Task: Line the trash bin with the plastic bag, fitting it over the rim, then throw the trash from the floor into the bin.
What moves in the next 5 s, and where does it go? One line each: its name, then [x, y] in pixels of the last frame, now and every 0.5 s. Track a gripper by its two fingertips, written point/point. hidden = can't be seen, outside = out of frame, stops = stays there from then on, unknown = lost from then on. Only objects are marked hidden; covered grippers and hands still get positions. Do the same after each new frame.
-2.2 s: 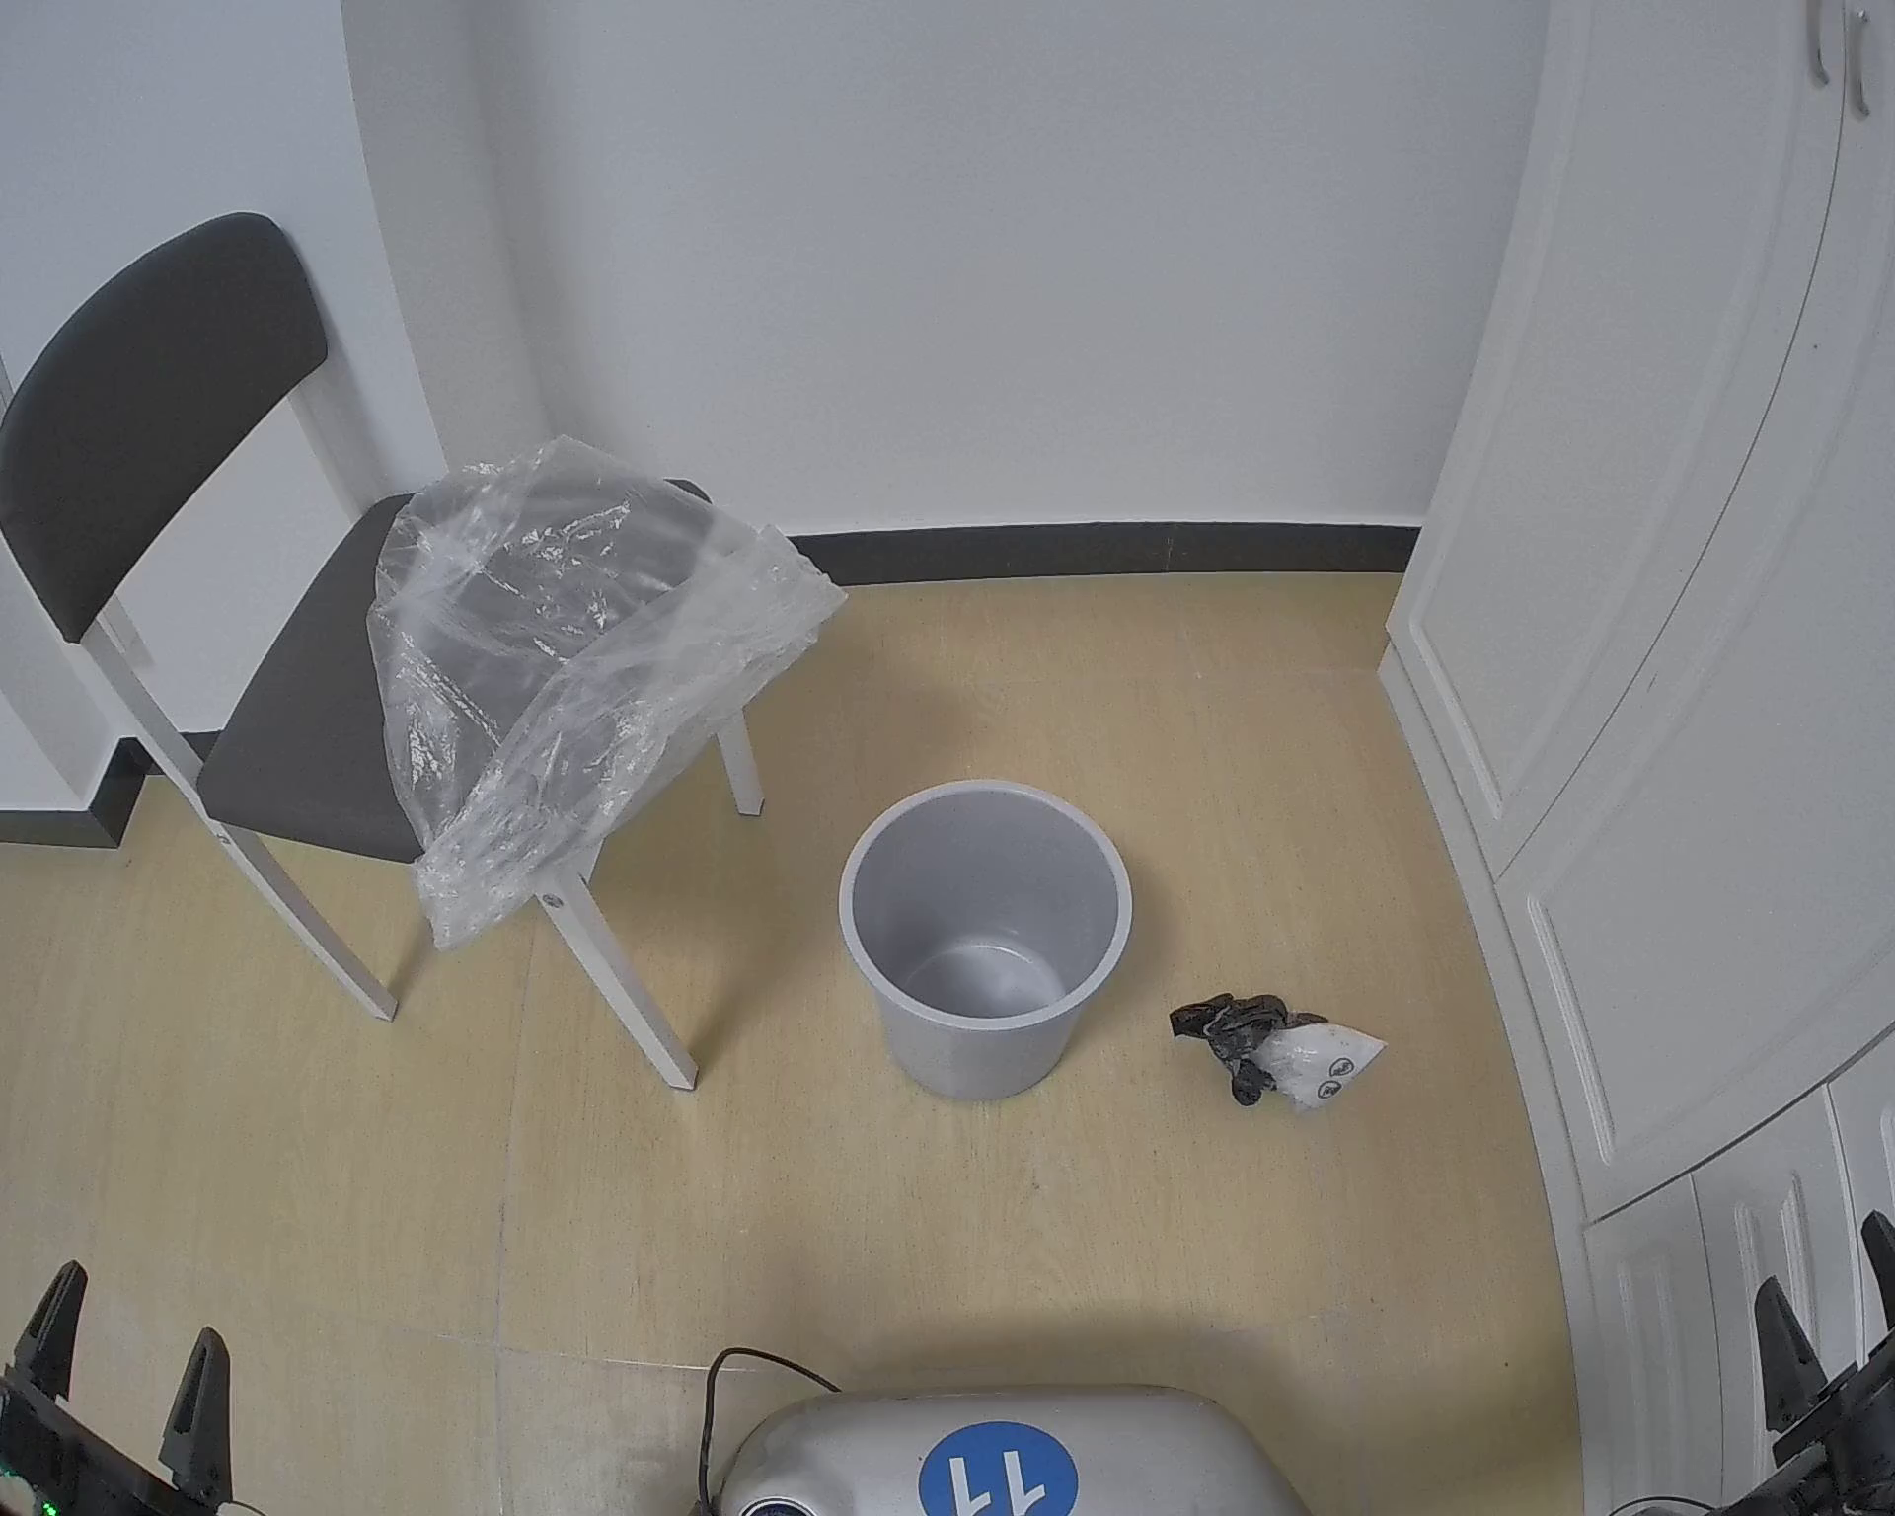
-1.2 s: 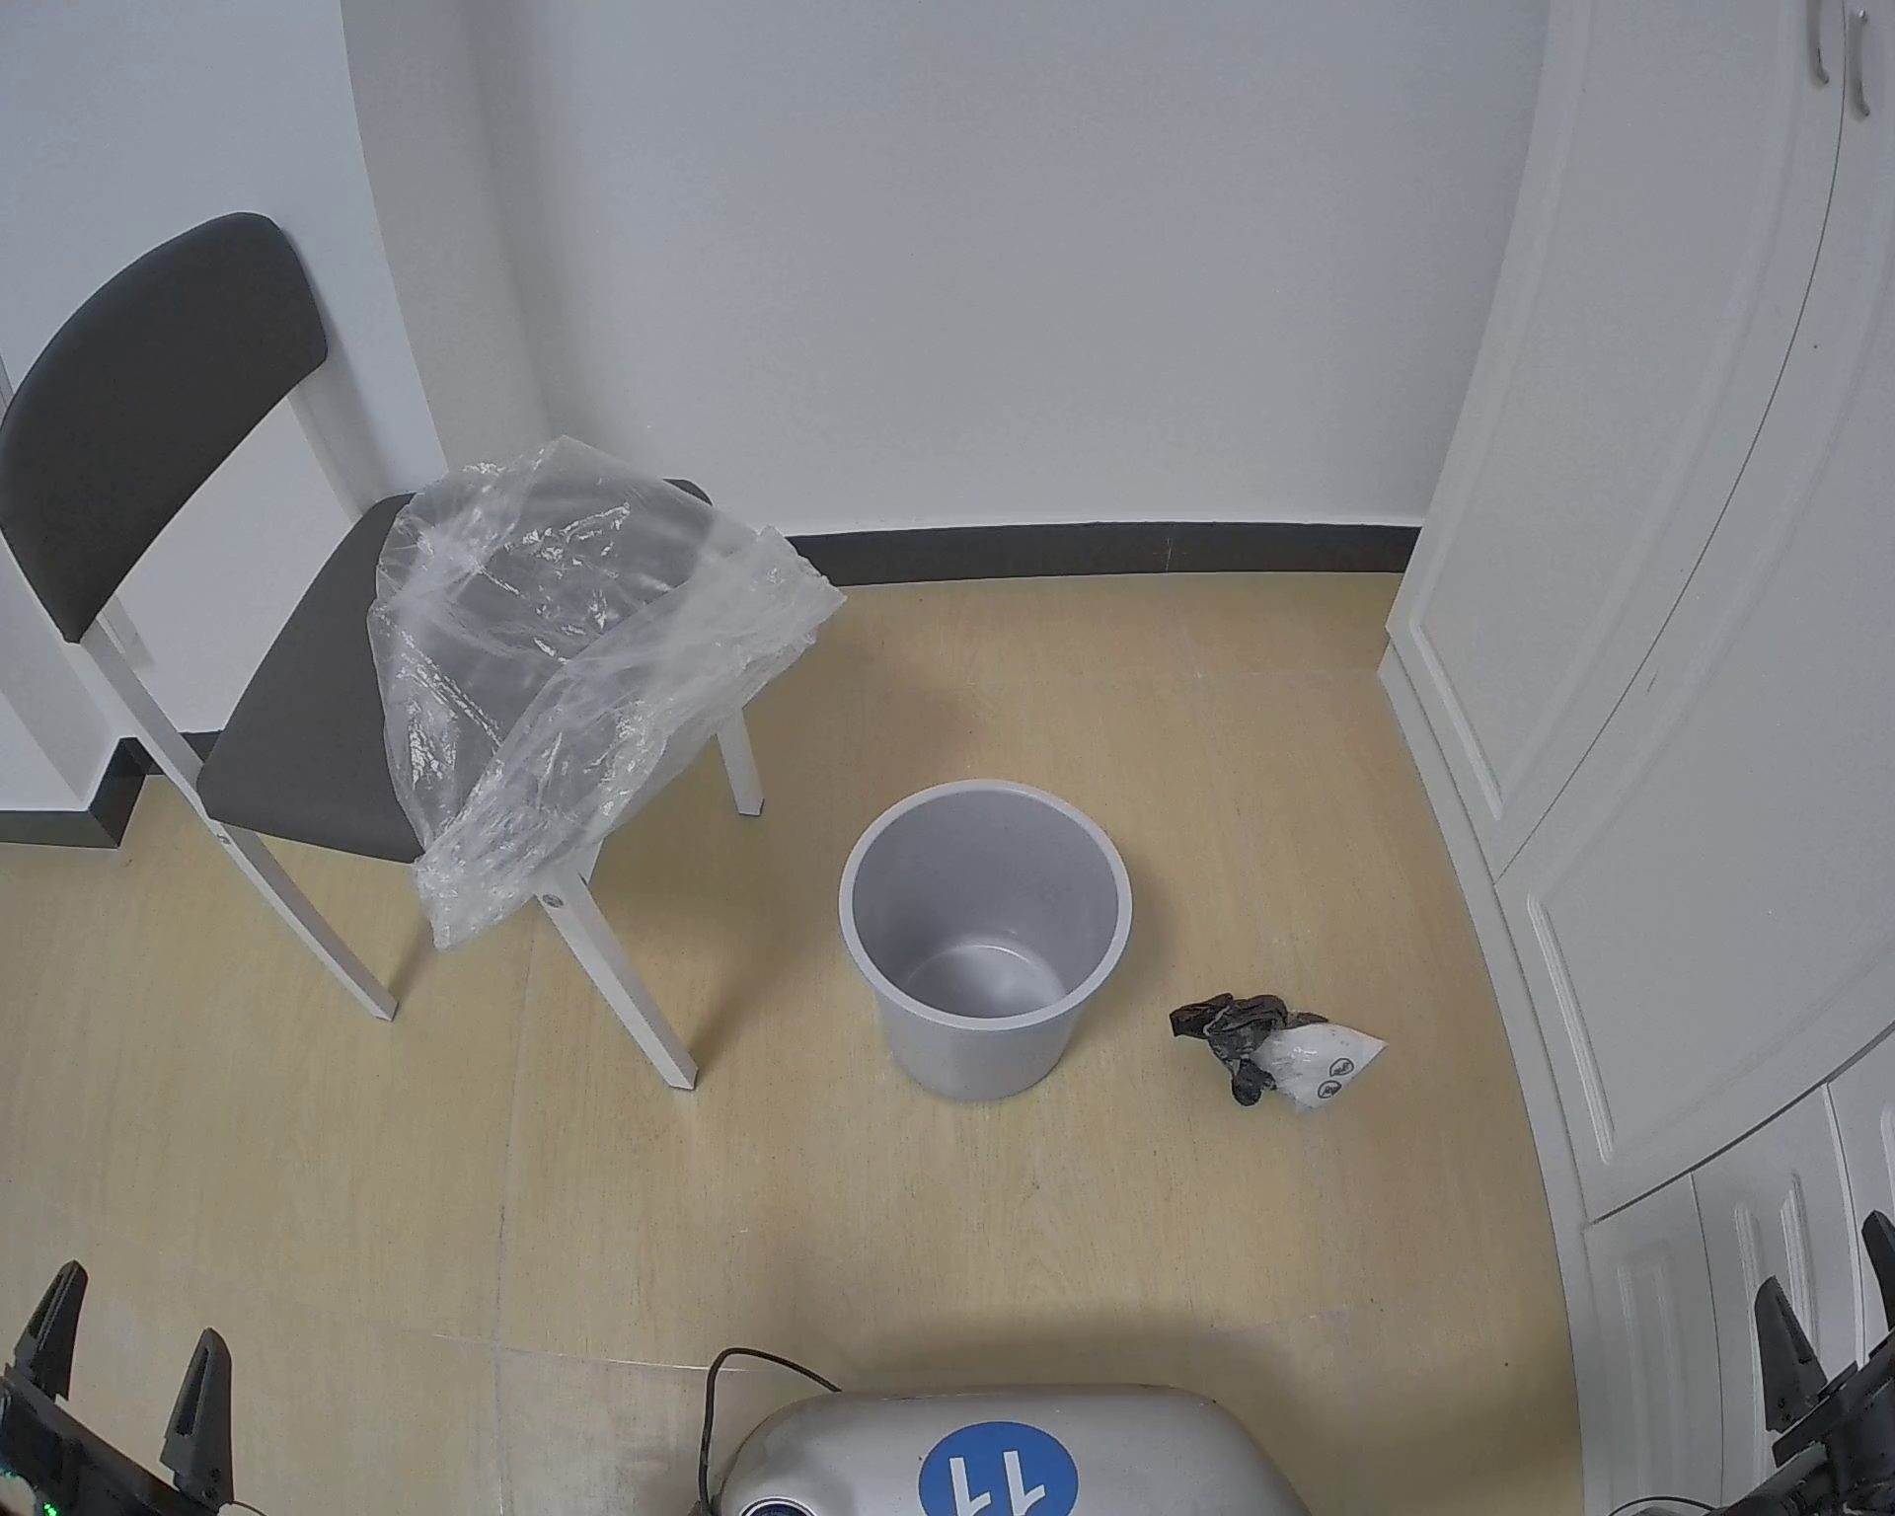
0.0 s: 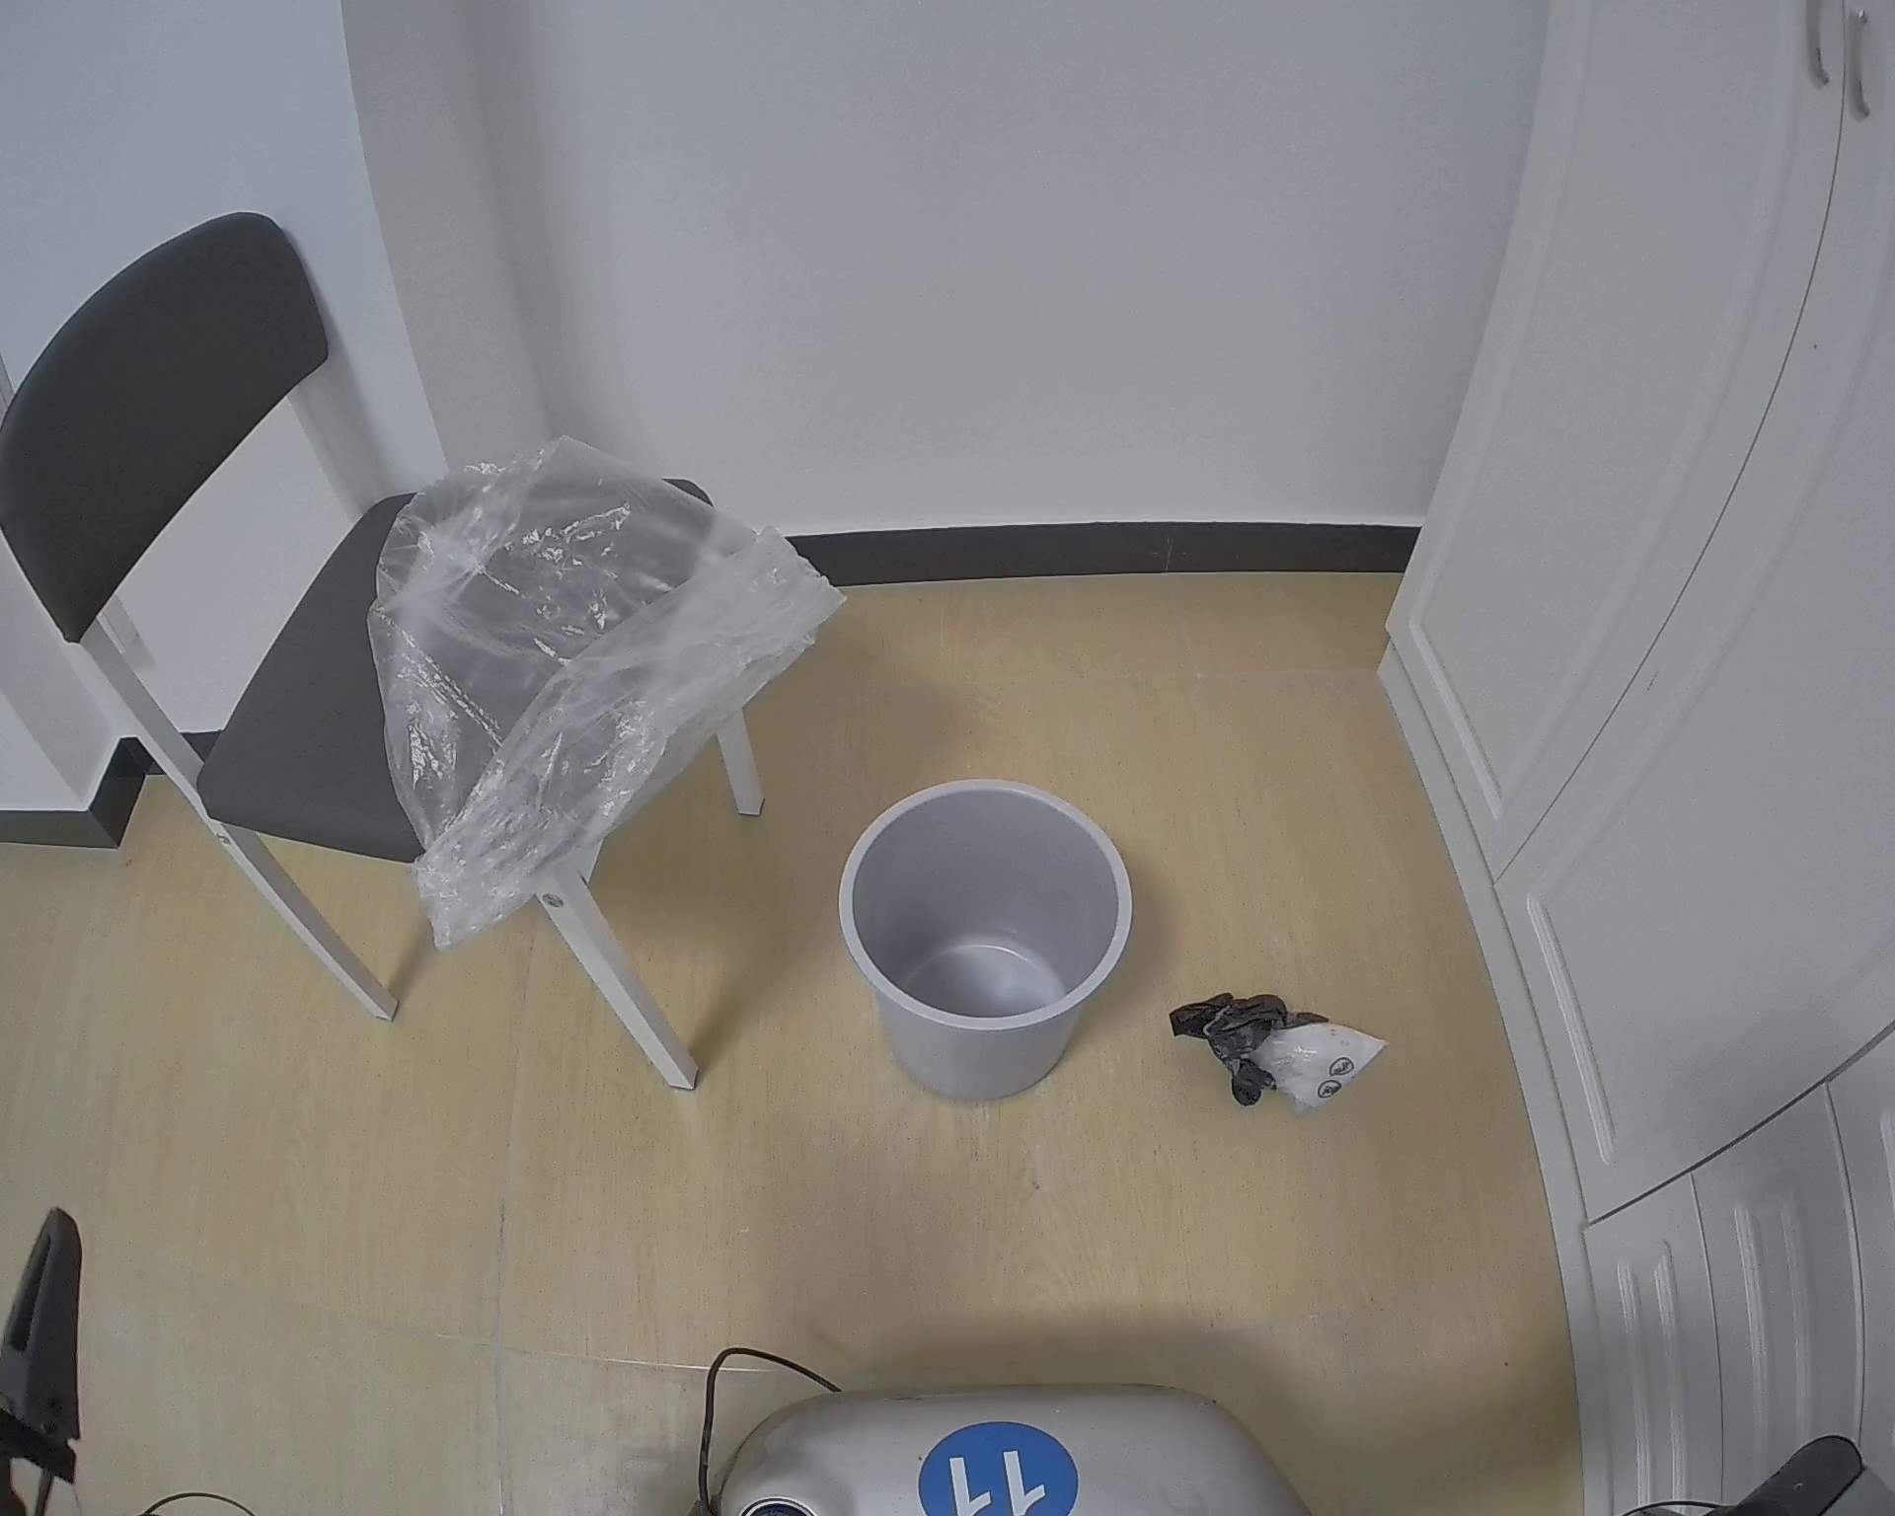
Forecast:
clear plastic bag: [577, 663] [577, 663] [577, 663] [577, 663] [577, 663] [575, 661] [573, 659] [557, 674] [521, 716] [497, 753] [524, 776]
robot's left gripper: outside/[62, 1210] [59, 866]/[205, 988] [244, 826]/[390, 931] [378, 796]/[511, 902] [505, 740]/[631, 850] [543, 715]/[652, 831] [543, 708]/[633, 828] [468, 614]/[558, 720] [277, 663]/[376, 775] [201, 698]/[311, 801] [291, 772]/[397, 887]
robot's right gripper: outside [1807, 641]/outside [1739, 677]/[1847, 678] [1725, 699]/[1836, 689] [1723, 709]/[1834, 696] [1720, 733]/[1834, 709] [1721, 743]/[1834, 715] [1719, 744]/[1832, 717] [1724, 742]/[1836, 715] [1736, 734]/[1847, 708] [1743, 727]/[1853, 703]

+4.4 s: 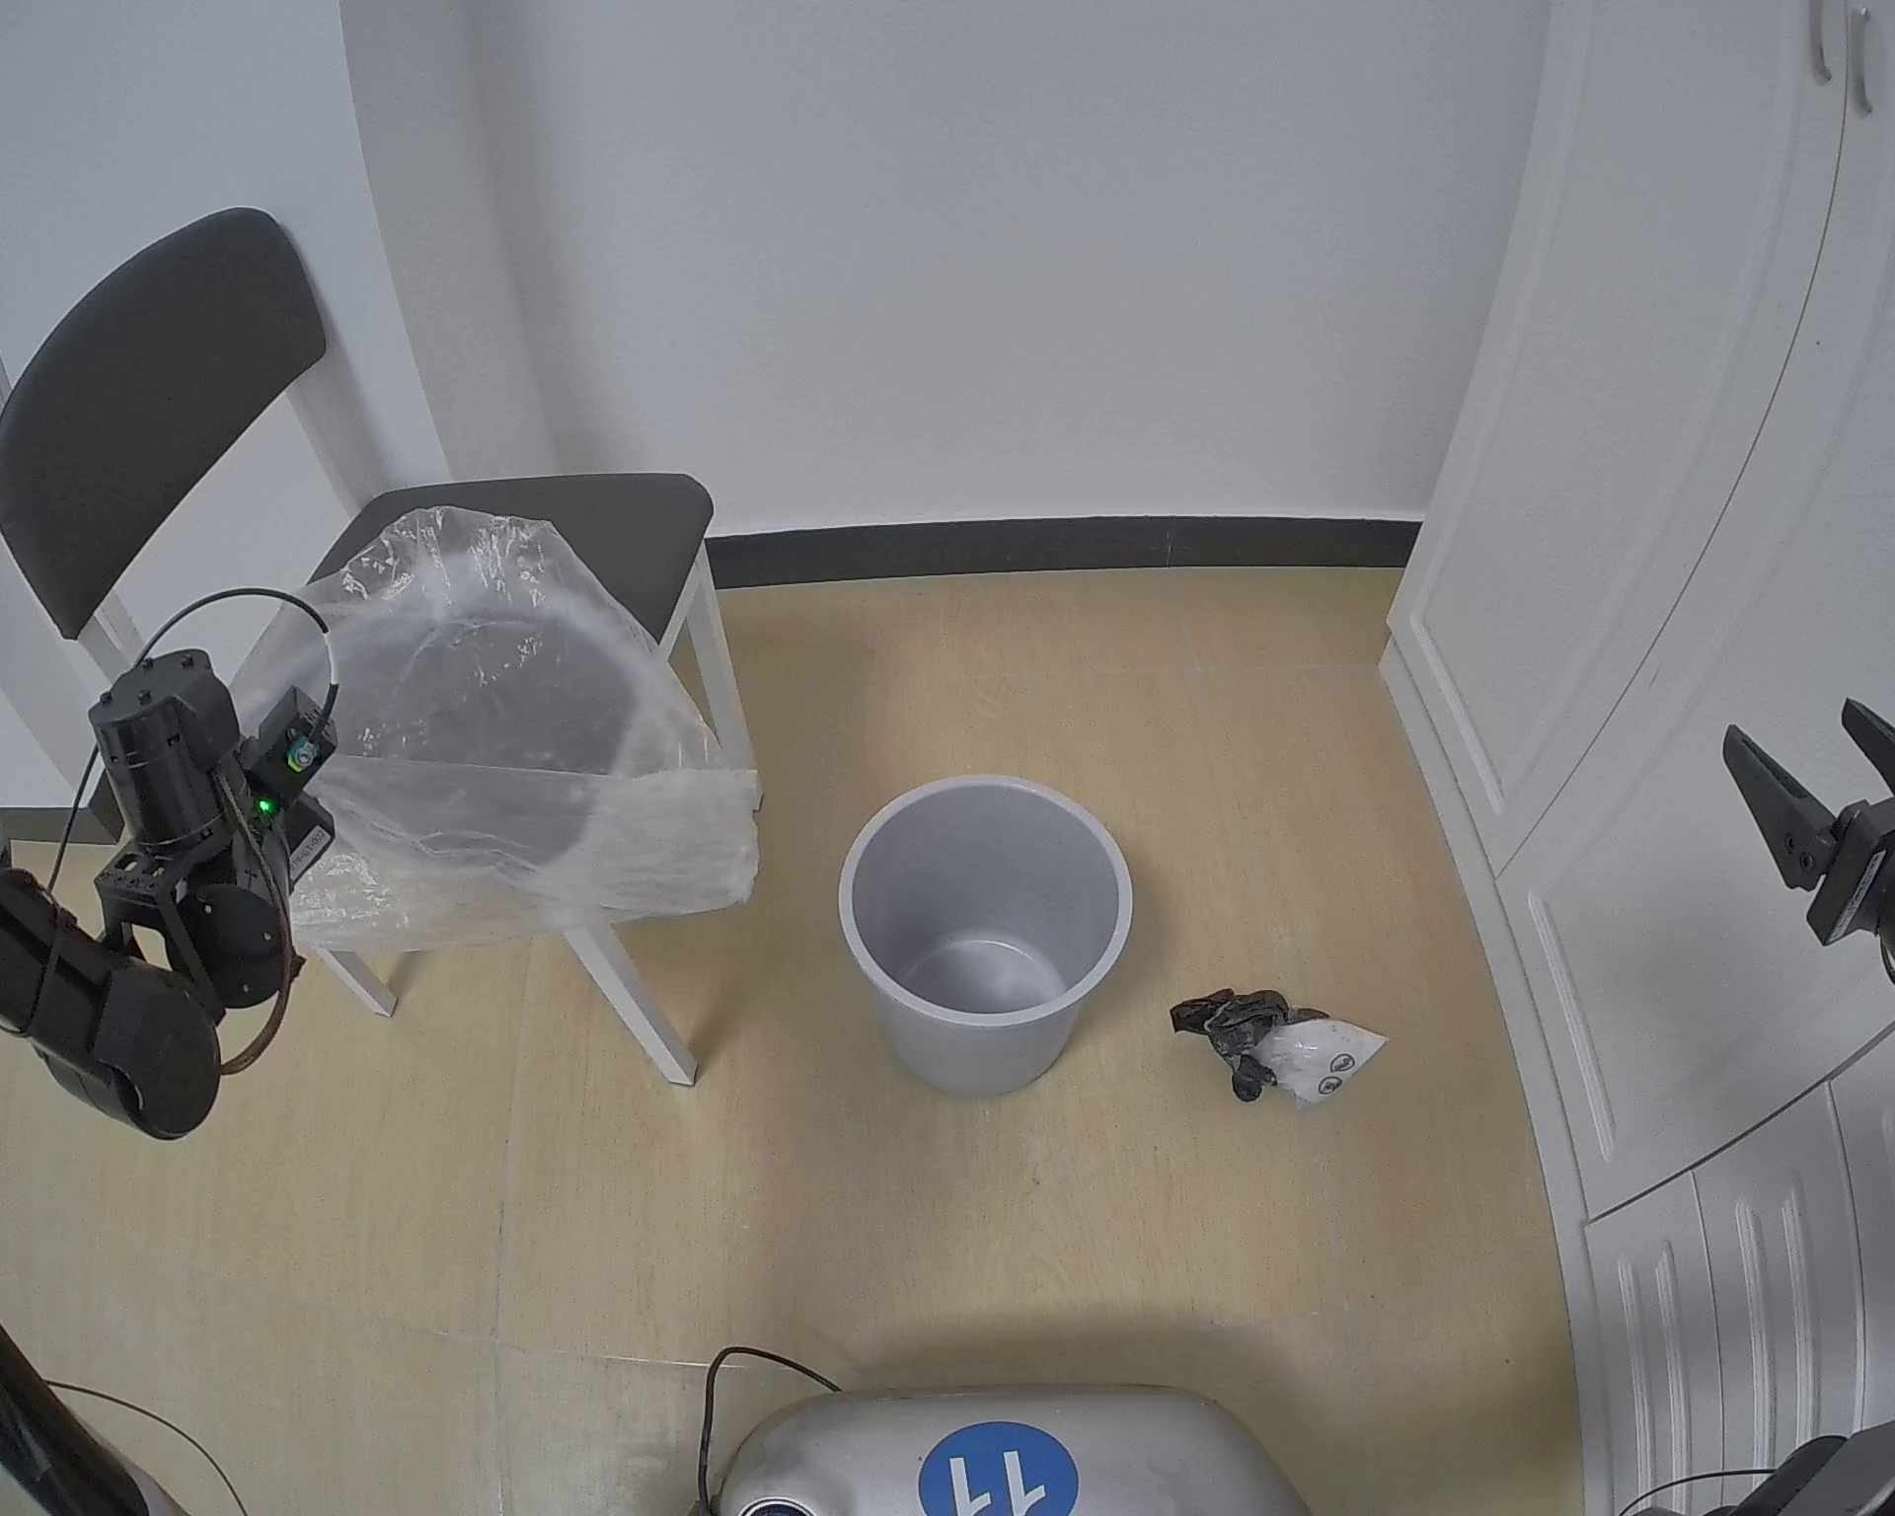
clear plastic bag: [492, 749] [519, 771] [543, 792] [594, 820] [670, 854] [746, 888] [905, 900] [1073, 789] [1098, 722] [1078, 705] [1101, 716]
robot's left gripper: [184, 680]/[292, 782] [276, 764]/[384, 876] [307, 821]/[410, 935] [342, 856]/[387, 902] [426, 809]/[434, 815] [583, 730]/[592, 736] [764, 599]/[777, 602] [859, 448]/[872, 446] [893, 402]/[906, 399] [947, 392]/[960, 387] [966, 387]/[979, 382]
robot's right gripper: [1734, 735]/[1846, 709] [1743, 727]/[1853, 703] [1743, 729]/[1853, 704] [1743, 730]/[1853, 705] [1698, 692]/[1805, 681] [1667, 665]/[1779, 675] [1572, 679]/[1695, 706] [1334, 981]/[1491, 929] [1215, 1308]/[1370, 1176] [1082, 1309]/[1243, 1221] [1052, 1251]/[1216, 1196]

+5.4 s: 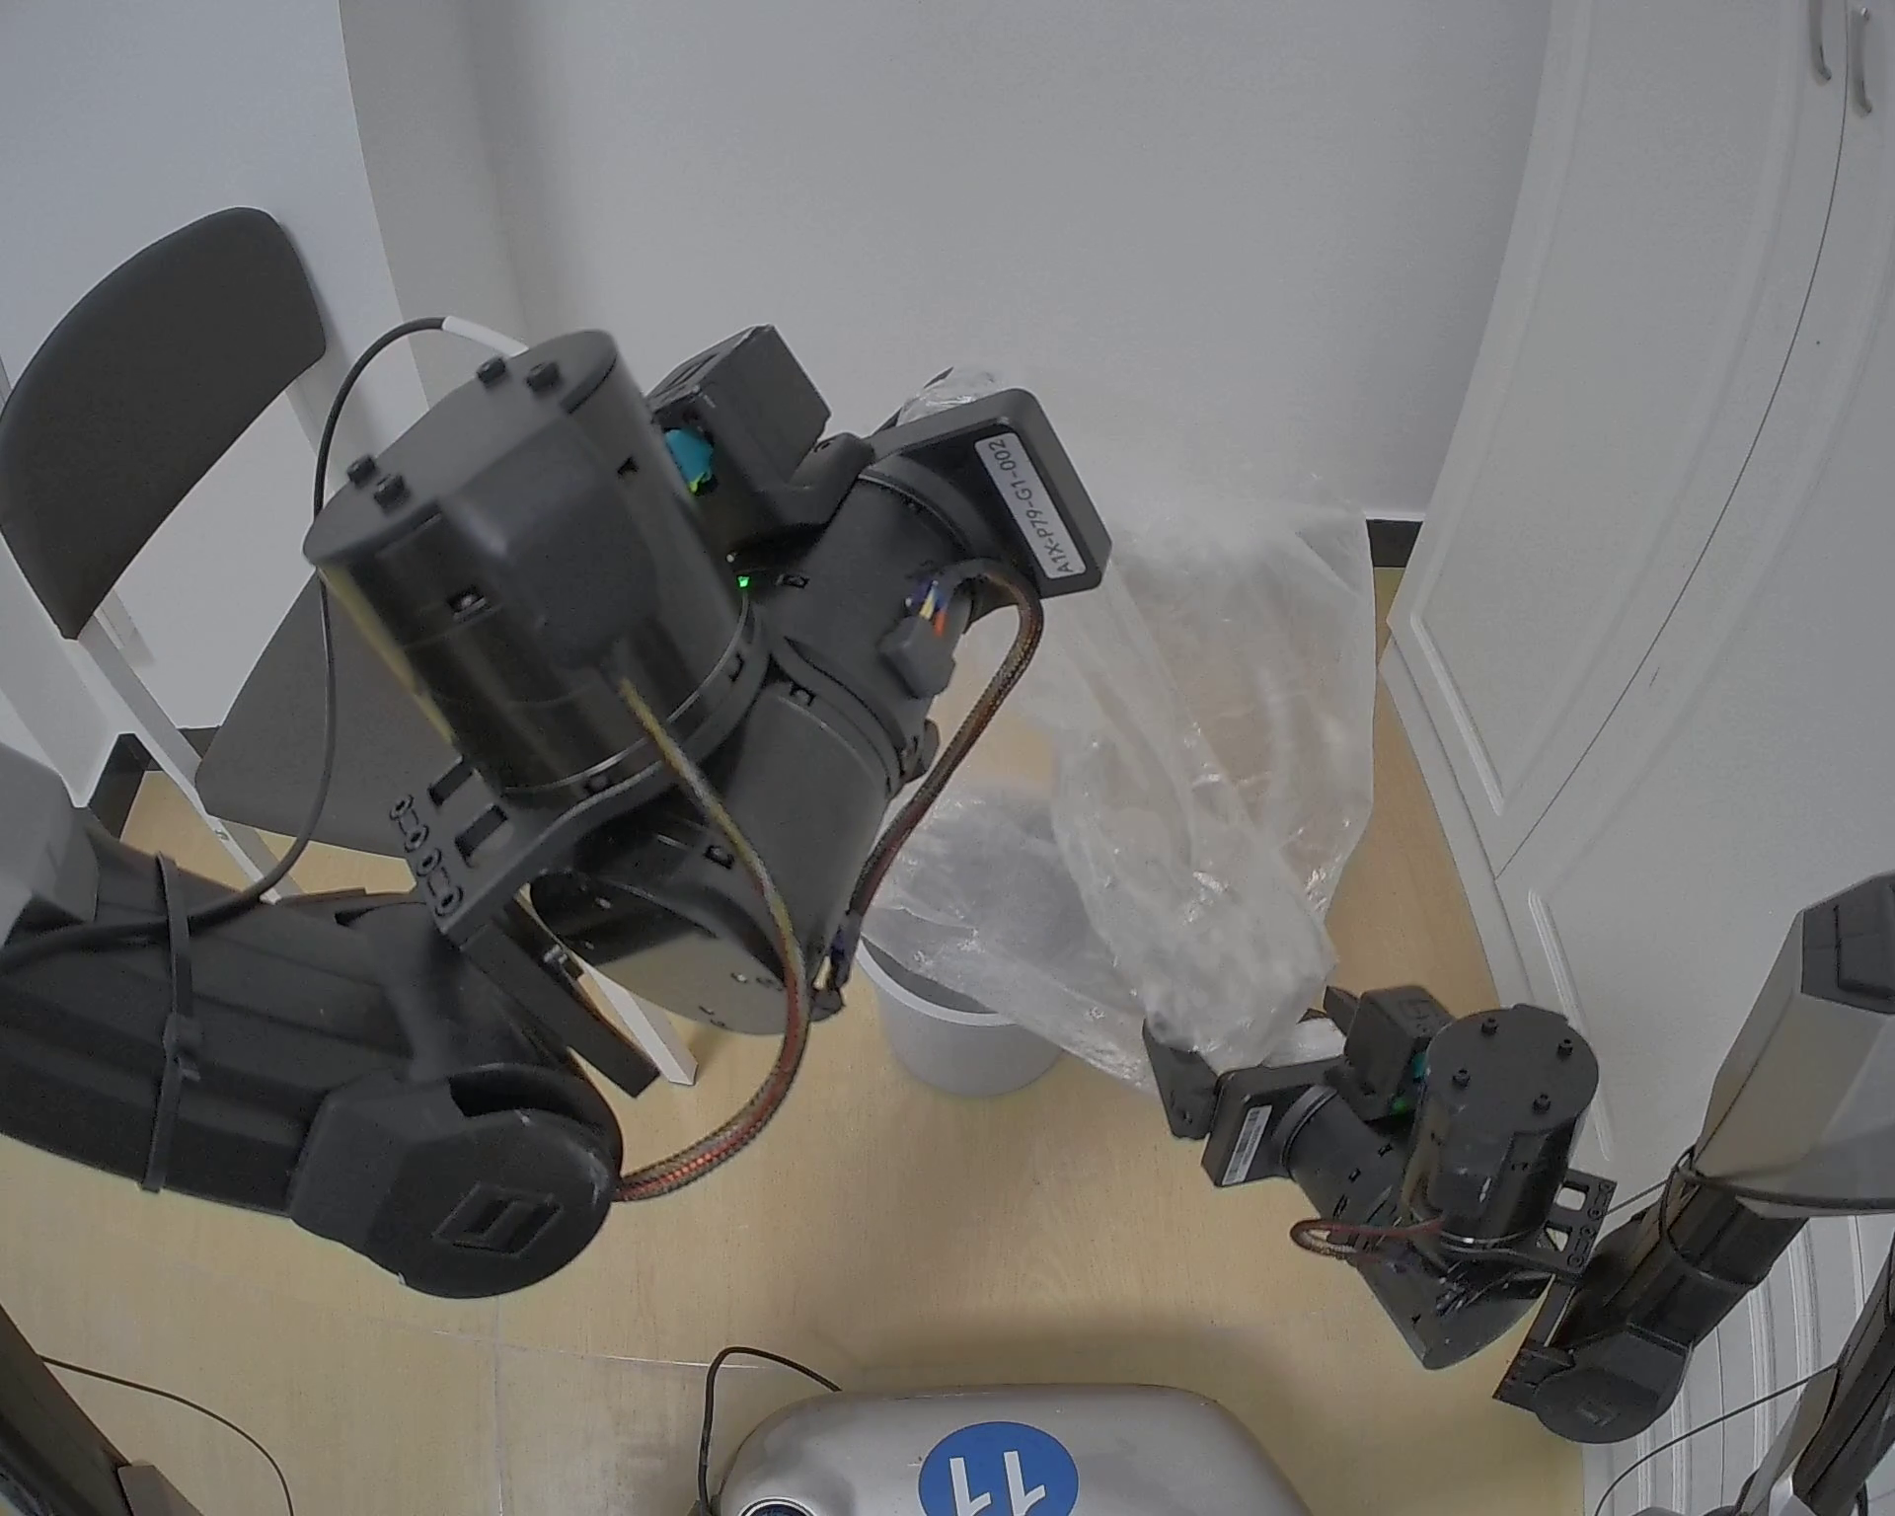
clear plastic bag: [1119, 725] [1119, 653] [1122, 649] [1108, 681] [1114, 669] [1117, 662] [1119, 654] [1119, 665] [1121, 669] [1152, 695] [1149, 774]
robot's left gripper: [960, 388]/[973, 384] [952, 390]/[966, 386] [960, 406]/[973, 401] [955, 388]/[968, 383] [937, 381]/[950, 376] [920, 353]/[933, 348] [935, 352]/[948, 346] [945, 354]/[958, 348] [945, 357]/[959, 351] [936, 463]/[949, 459] [843, 692]/[855, 694]
robot's right gripper: [1157, 1017]/[1326, 997] [1312, 769]/[1458, 807] [1297, 804]/[1437, 848] [1252, 874]/[1383, 916] [1290, 841]/[1410, 894] [1343, 765]/[1442, 849] [1334, 702]/[1416, 809] [1309, 692]/[1382, 797] [1328, 744]/[1355, 780] [1386, 712]/[1391, 718] [1462, 708]/[1468, 712]

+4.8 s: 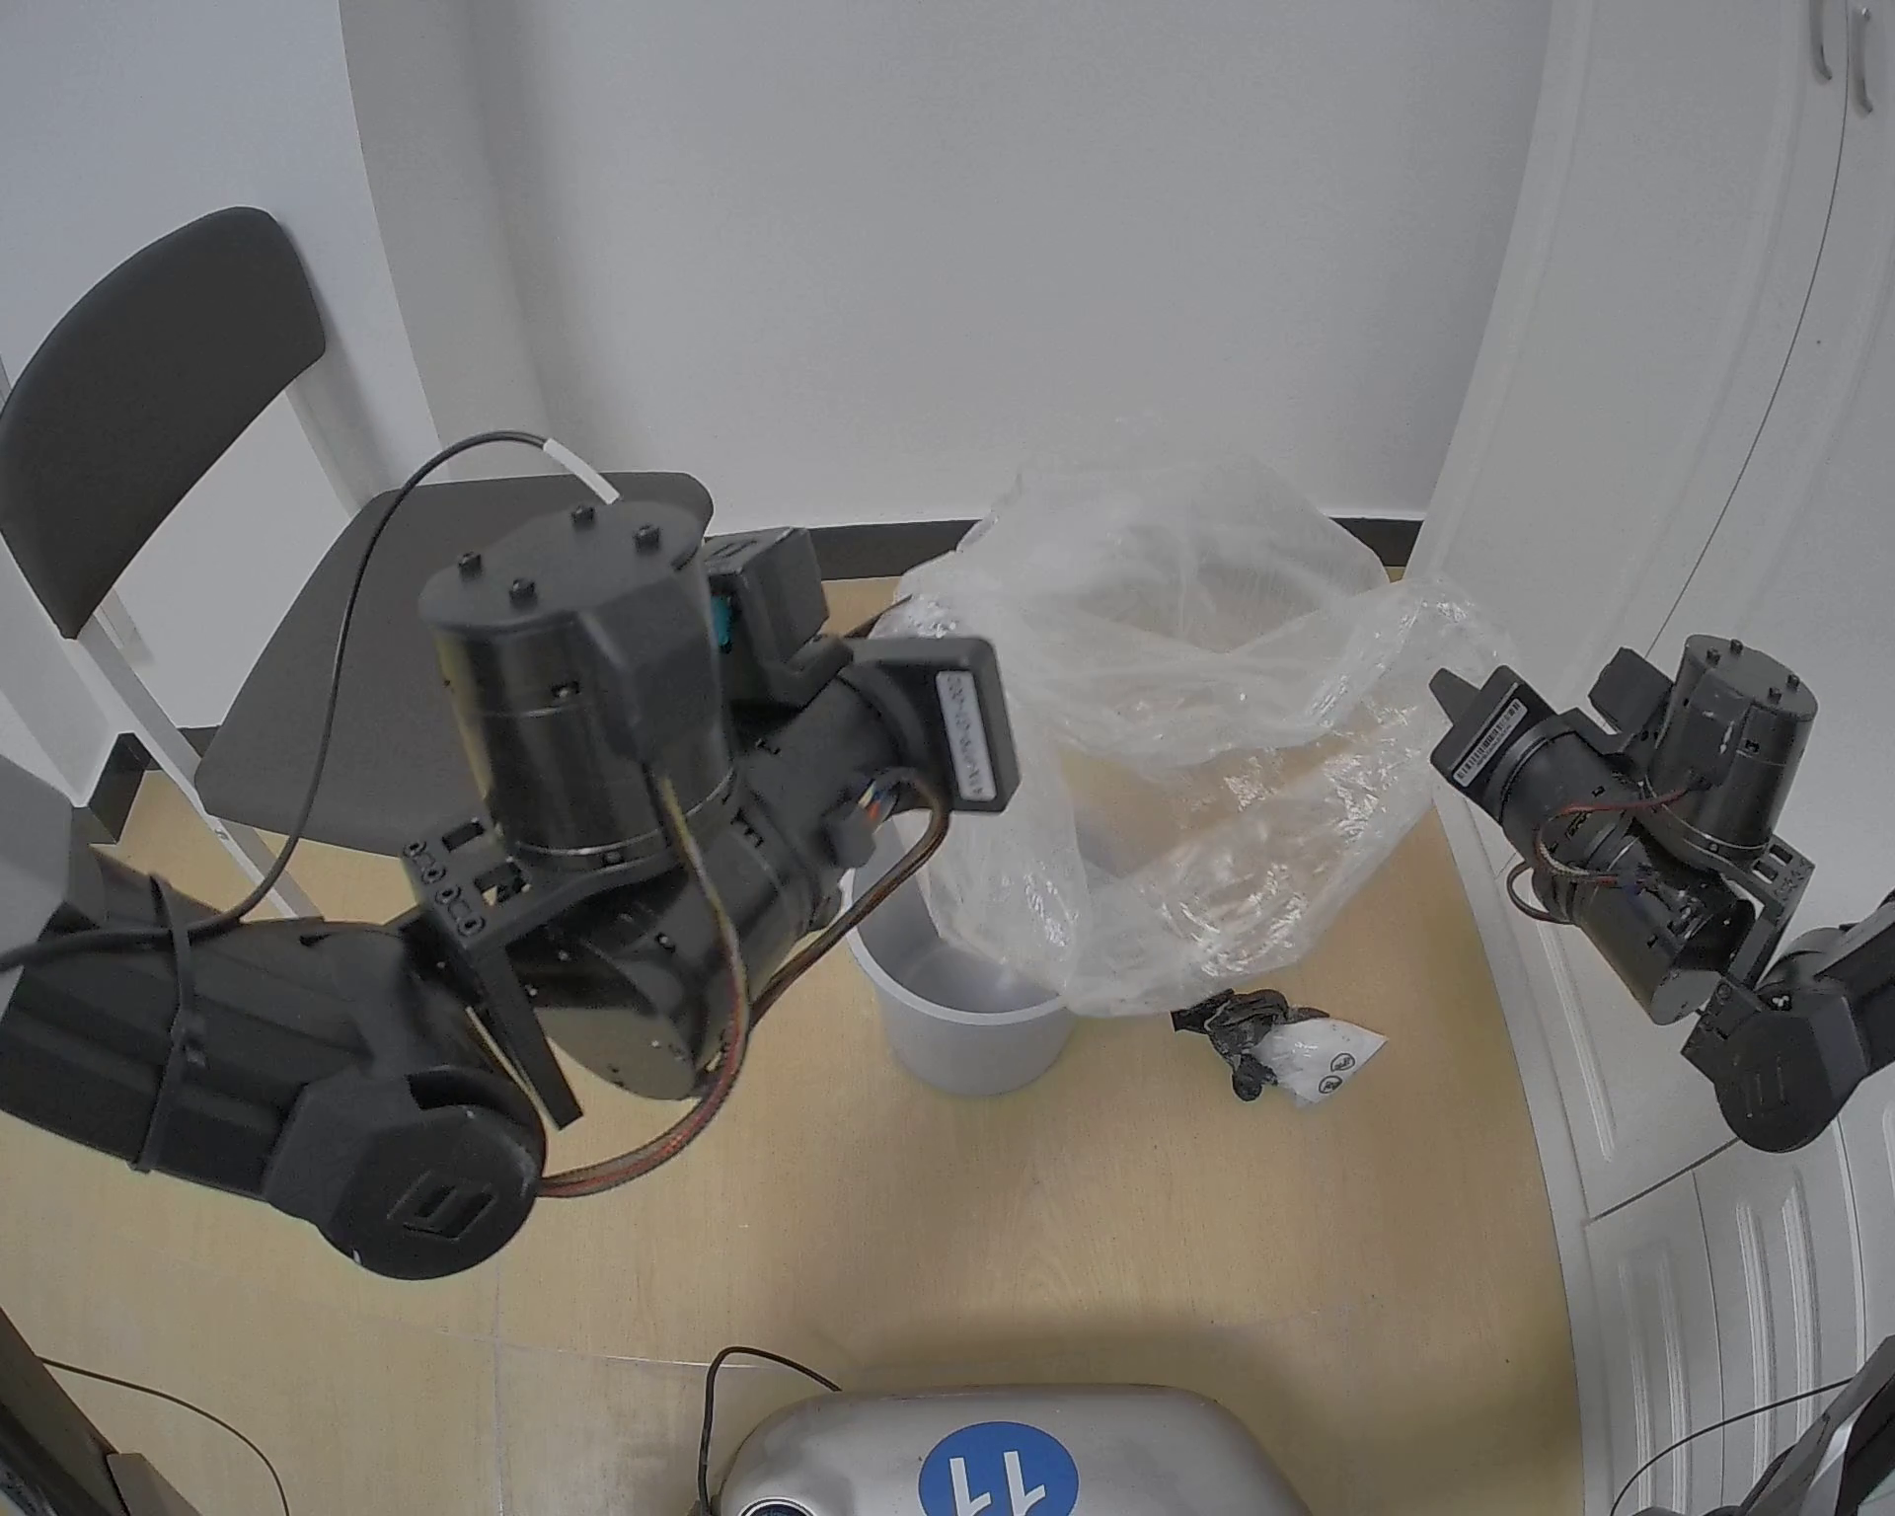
clear plastic bag: [1167, 725] [1122, 847] [1131, 820] [1140, 862] [1142, 839] [1164, 835] [1187, 918] [1105, 874] [1043, 840] [1026, 831] [1023, 861]
robot's left gripper: [926, 613]/[939, 613] [755, 732]/[766, 735] [754, 659]/[765, 660] [787, 721]/[798, 724] [764, 701]/[774, 704] [862, 710]/[873, 714] [986, 798]/[997, 803] [986, 732]/[996, 733] [919, 710]/[927, 709] [894, 711]/[902, 710] [897, 733]/[905, 731]
robot's right gripper: [1438, 681]/[1444, 685] [1492, 775]/[1499, 776] [1511, 825]/[1518, 824] [1537, 850]/[1544, 850] [1552, 856]/[1559, 856] [1502, 831]/[1509, 830] [1394, 832]/[1402, 831] [1182, 745]/[1189, 746] [1164, 716]/[1170, 719] [1150, 750]/[1155, 753] [1153, 747]/[1159, 750]

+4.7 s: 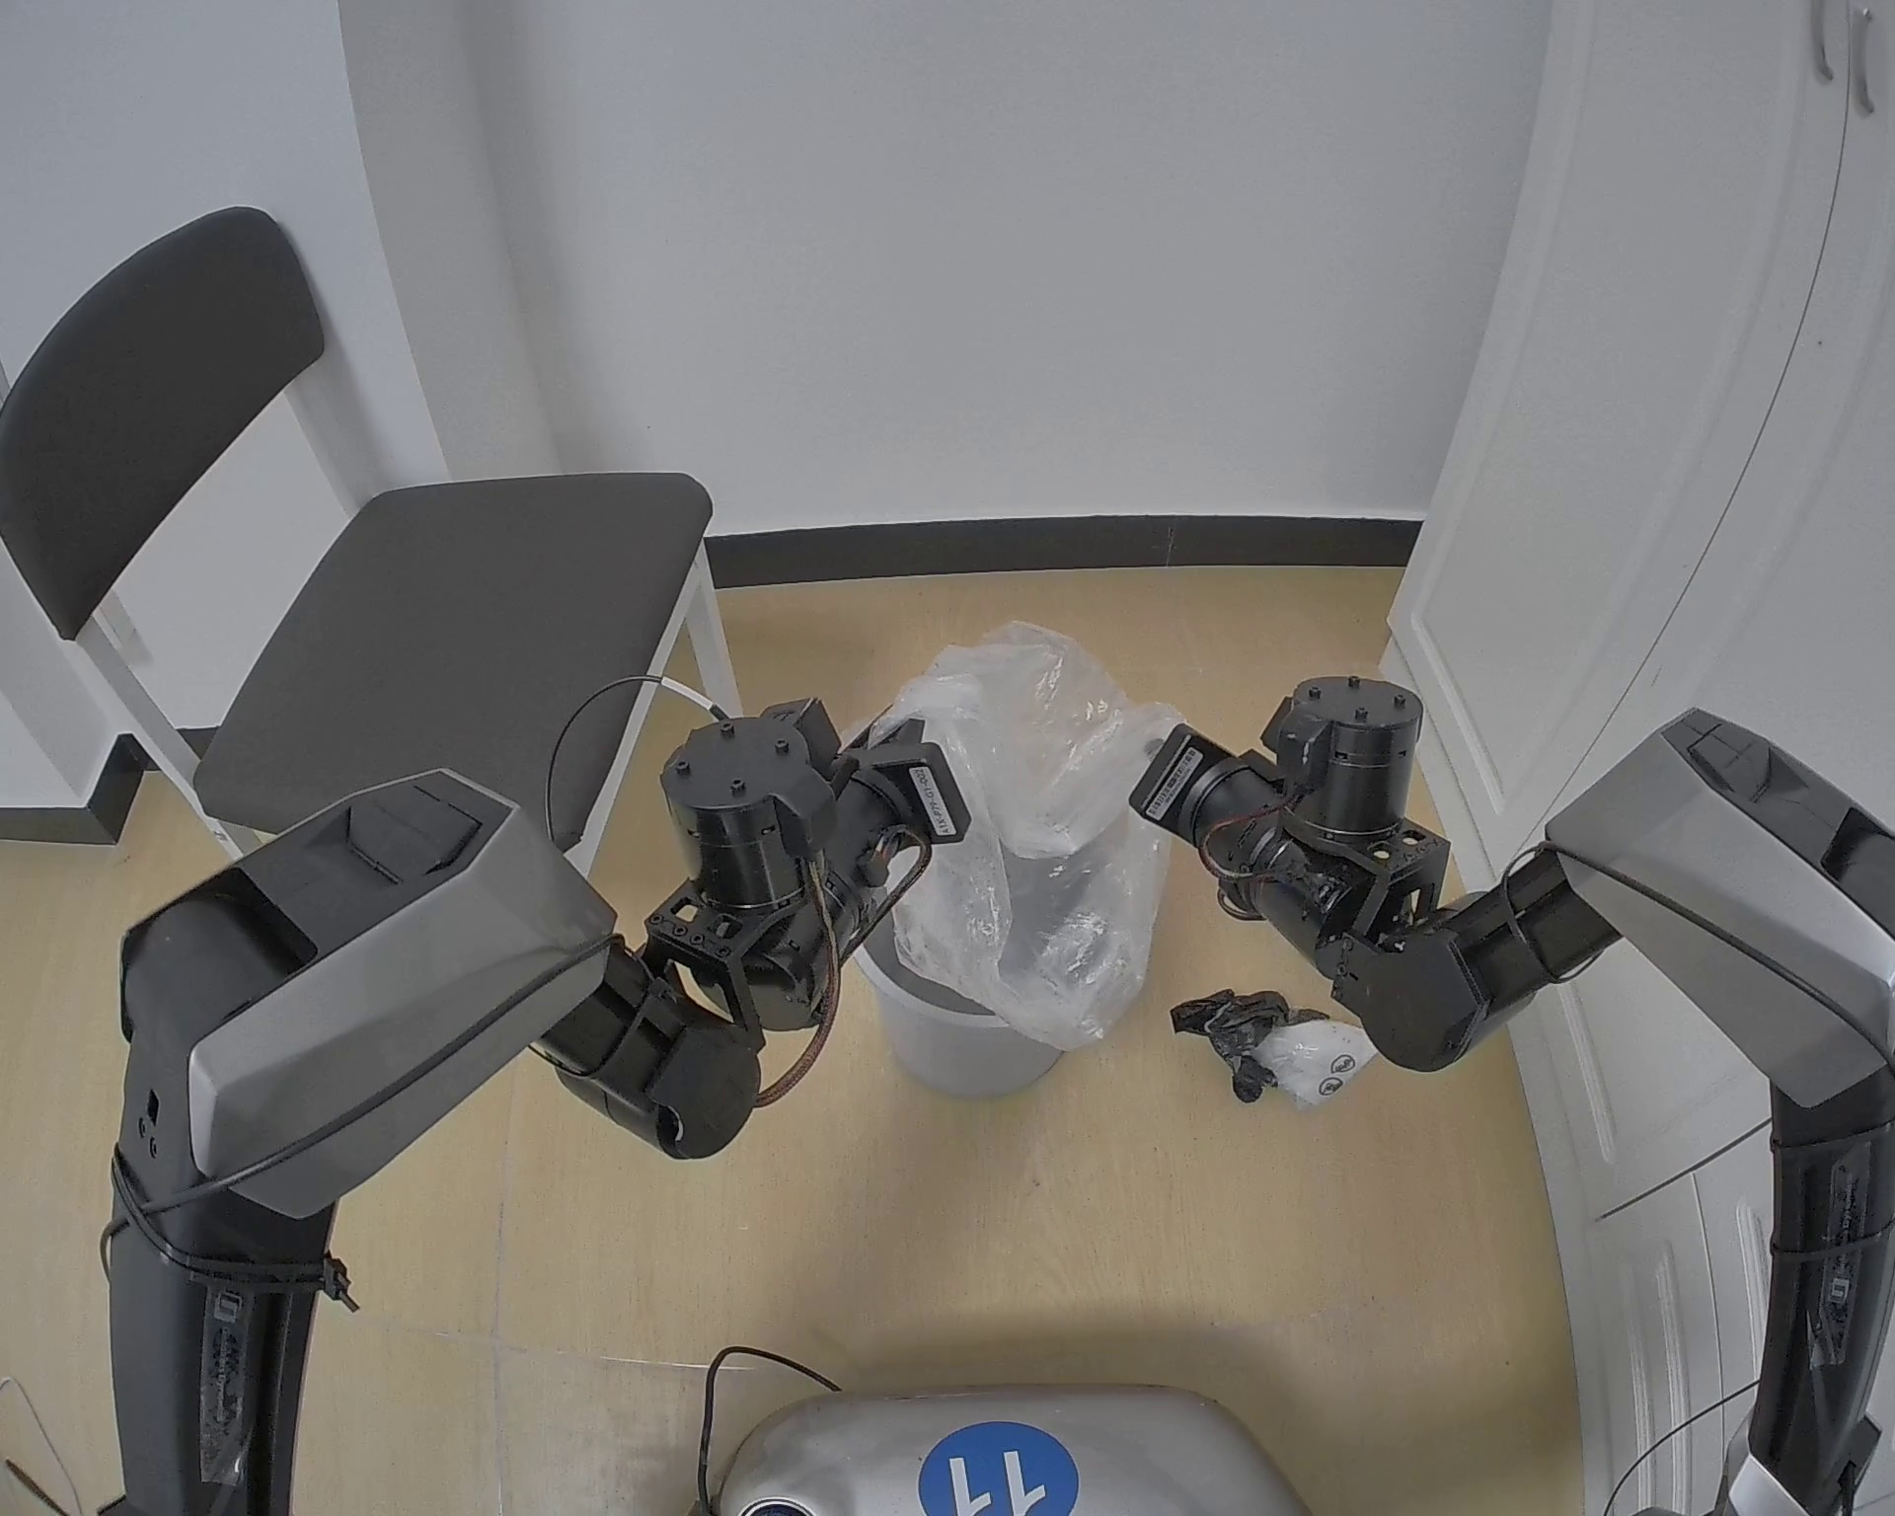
clear plastic bag: [1027, 832] [1020, 881] [1013, 930] [1009, 978] [1010, 1010] [1010, 1010] [1019, 1010] [1035, 1009] [1001, 979] [998, 935] [1020, 963]
robot's left gripper: [899, 713]/[907, 712] [896, 755]/[904, 754] [887, 837]/[894, 836] [874, 865]/[883, 865] [898, 874]/[906, 873] [920, 890]/[927, 888] [932, 913]/[939, 911] [942, 900]/[949, 898] [832, 898]/[839, 896] [843, 873]/[849, 871] [885, 892]/[892, 891]
robot's right gripper: [1152, 745]/[1158, 748] [1153, 787]/[1159, 790] [1157, 834]/[1163, 837] [1159, 892]/[1166, 894] [1131, 910]/[1138, 912] [1119, 896]/[1125, 899] [1147, 889]/[1153, 893] [1165, 856]/[1170, 860] [1180, 842]/[1185, 845] [1209, 799]/[1213, 802] [1198, 817]/[1203, 821]

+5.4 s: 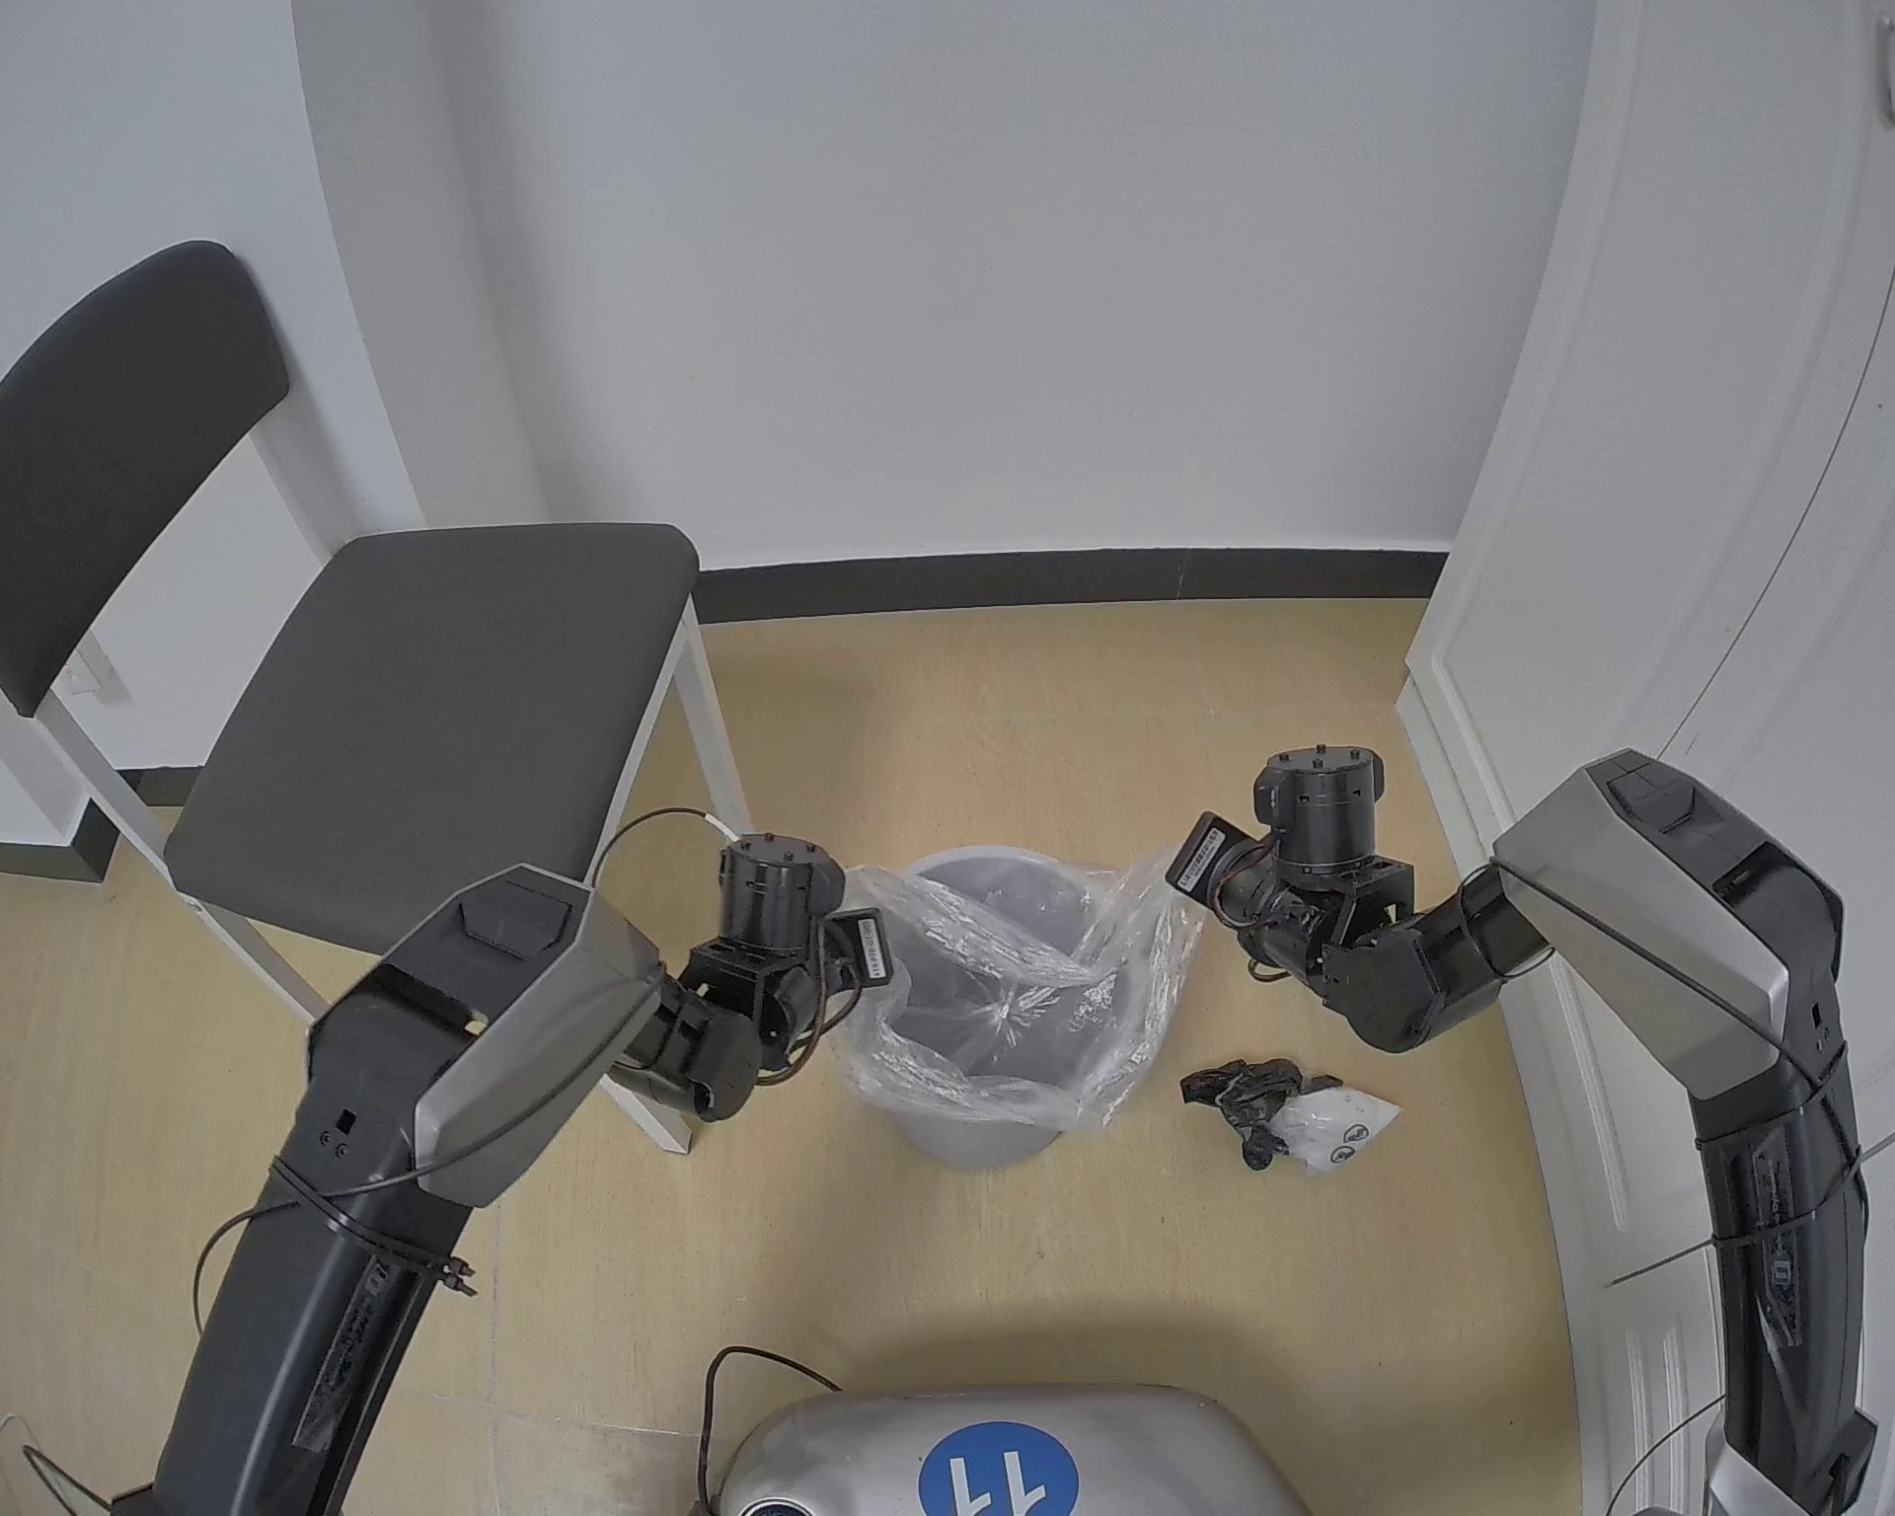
clear plastic bag: [1013, 989] [1002, 1007] [997, 1024] [996, 1032] [998, 1039] [1007, 1045] [1007, 1033] [1009, 1035] [1012, 1036] [1006, 1038] [996, 1041]
robot's left gripper: [839, 921]/[845, 920] [777, 936]/[783, 936] [805, 960]/[812, 961] [810, 985]/[817, 986] [798, 995]/[805, 996] [781, 990]/[788, 991] [773, 983]/[780, 985] [809, 976]/[816, 978] [809, 974]/[815, 976] [744, 977]/[865, 1011] [675, 1009]/[807, 1062]
robot's right gripper: [1200, 851]/[1205, 854] [1211, 904]/[1216, 907] [1194, 919]/[1200, 921] [1210, 939]/[1216, 940] [1235, 992]/[1241, 992] [1265, 1018]/[1271, 1017] [1262, 997]/[1268, 997] [1203, 1033]/[1278, 1016] [1206, 1057]/[1294, 1012] [1167, 948]/[1282, 924] [1014, 961]/[1147, 883]

